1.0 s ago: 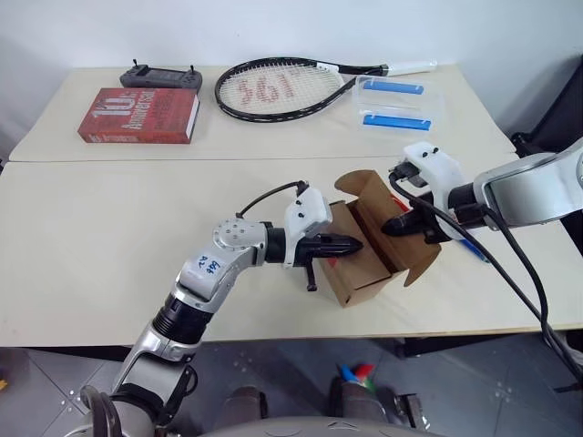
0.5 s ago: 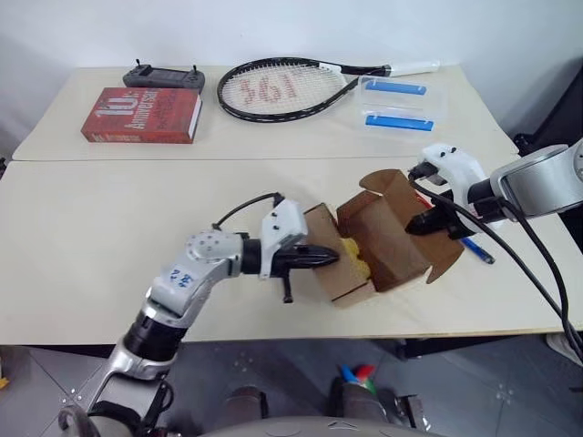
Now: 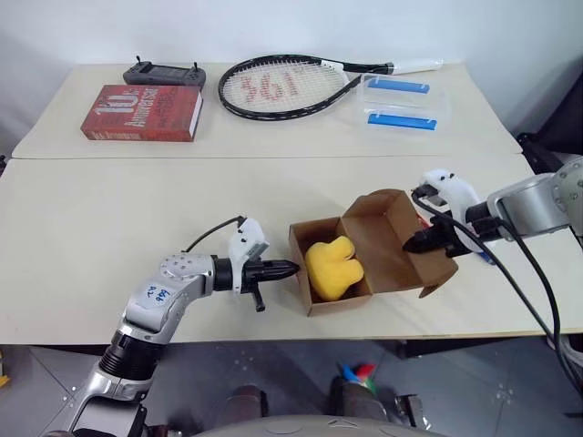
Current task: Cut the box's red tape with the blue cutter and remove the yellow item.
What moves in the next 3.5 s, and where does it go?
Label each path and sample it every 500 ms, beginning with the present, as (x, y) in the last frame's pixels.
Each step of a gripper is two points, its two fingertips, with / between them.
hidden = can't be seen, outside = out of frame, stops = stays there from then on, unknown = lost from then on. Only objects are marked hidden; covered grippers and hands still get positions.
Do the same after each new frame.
brown cardboard box with red tape: (370, 251) (365, 248) (365, 248) (365, 248) (365, 248) (367, 247) (359, 247) (351, 248)
yellow plush toy: (332, 268) (325, 267) (325, 267) (325, 267) (325, 267) (323, 262) (329, 231) (234, 215)
left gripper: (297, 266)/(300, 269) (279, 259)/(285, 270) (209, 253)/(224, 274) (142, 259)/(162, 285) (270, 231)/(283, 268) (328, 237)/(336, 268) (334, 213)/(340, 229) (235, 201)/(240, 206)
right gripper: (404, 246)/(403, 249) (388, 233)/(388, 236) (402, 226)/(400, 249) (403, 224)/(398, 272) (438, 229)/(425, 281) (453, 234)/(430, 285) (445, 226)/(420, 276) (393, 212)/(378, 267)

